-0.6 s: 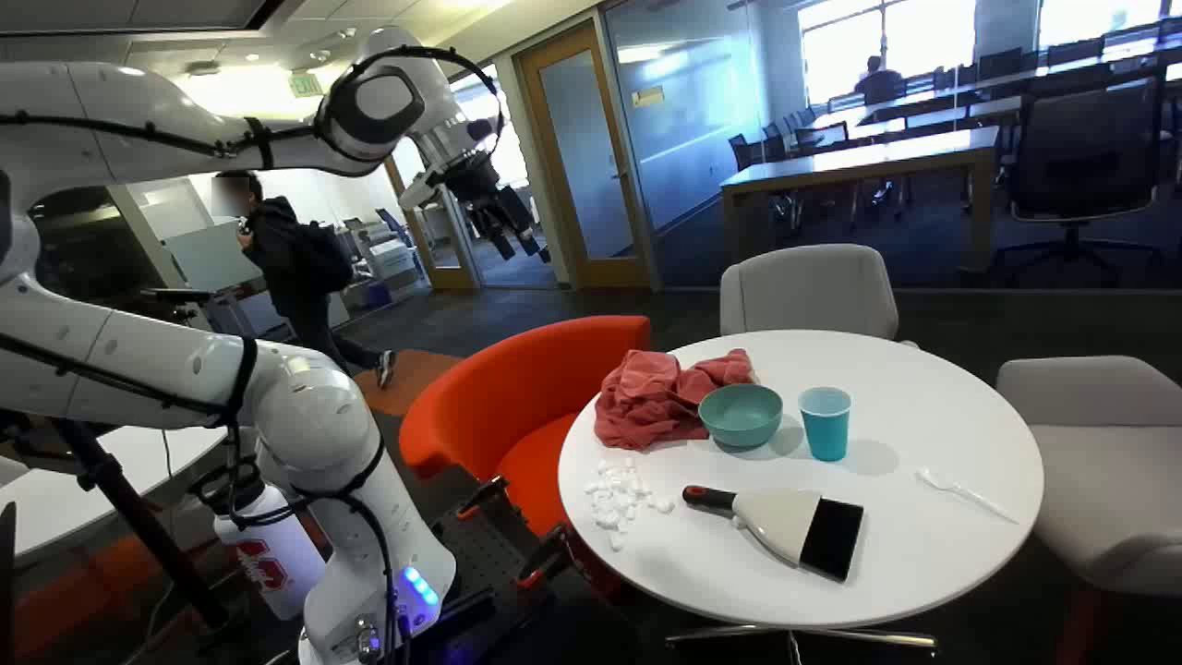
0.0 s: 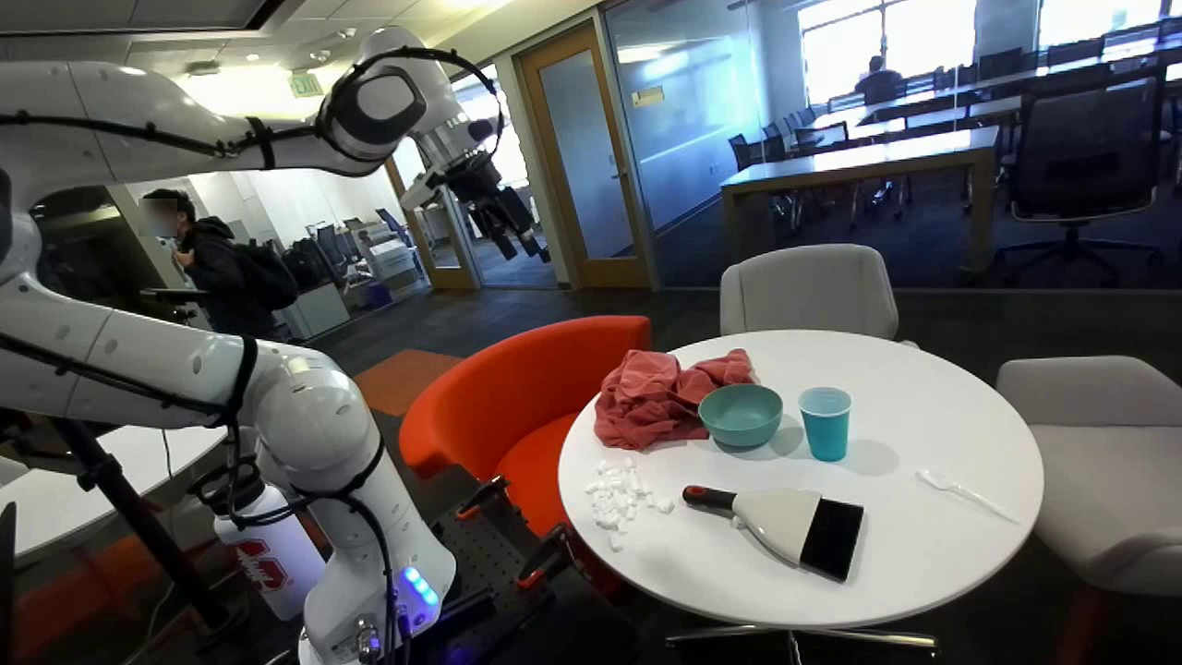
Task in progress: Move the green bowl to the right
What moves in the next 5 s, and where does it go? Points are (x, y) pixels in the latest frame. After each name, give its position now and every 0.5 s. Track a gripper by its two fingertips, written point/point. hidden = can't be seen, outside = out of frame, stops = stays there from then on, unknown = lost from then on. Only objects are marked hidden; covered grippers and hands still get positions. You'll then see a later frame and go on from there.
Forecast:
gripper: (537, 251)/(514, 256) (595, 299)/(583, 287) (655, 390)/(657, 362) (669, 414)/(676, 384) (686, 418)/(688, 384) (721, 418)/(719, 386) (746, 438)/(740, 409) (735, 448)/(729, 424) (734, 450)/(732, 441) (740, 439)/(739, 437) (727, 441)/(727, 439)

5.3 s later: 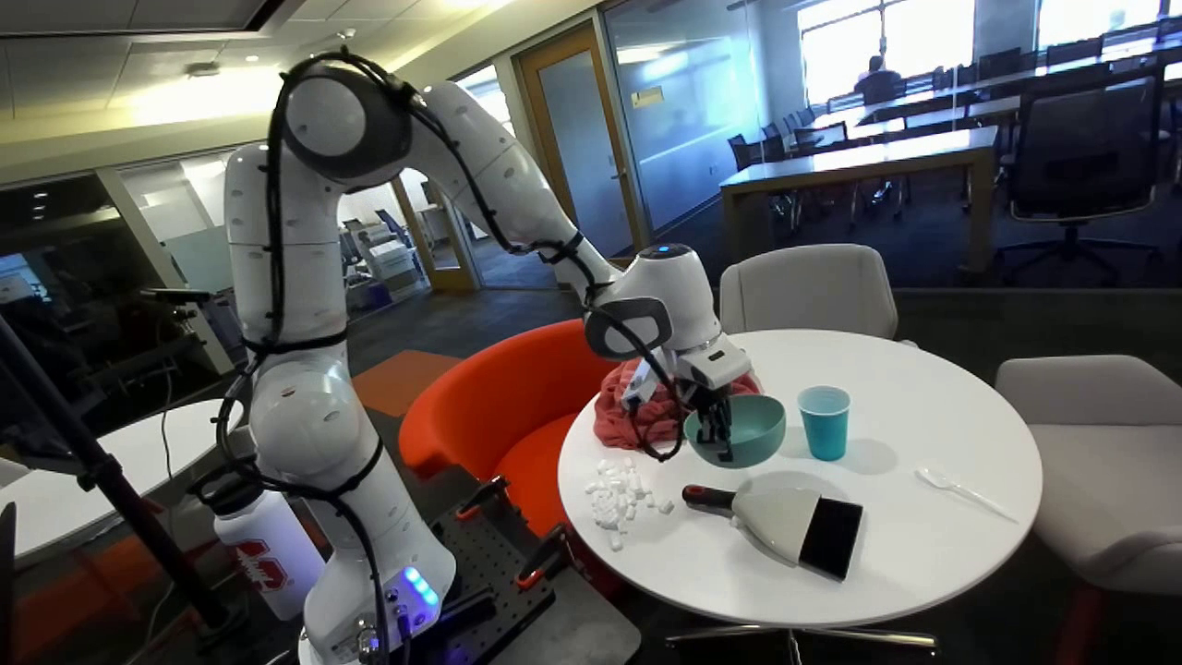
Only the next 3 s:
green bowl: (735, 430) (799, 461) (818, 453) (894, 458) (922, 478) (936, 492) (936, 500)
gripper: (728, 457)/(728, 455) (769, 498)/(770, 496) (783, 486)/(784, 484) (849, 492)/(851, 490) (873, 507)/(875, 505) (885, 520)/(887, 518) (881, 524)/(899, 507)

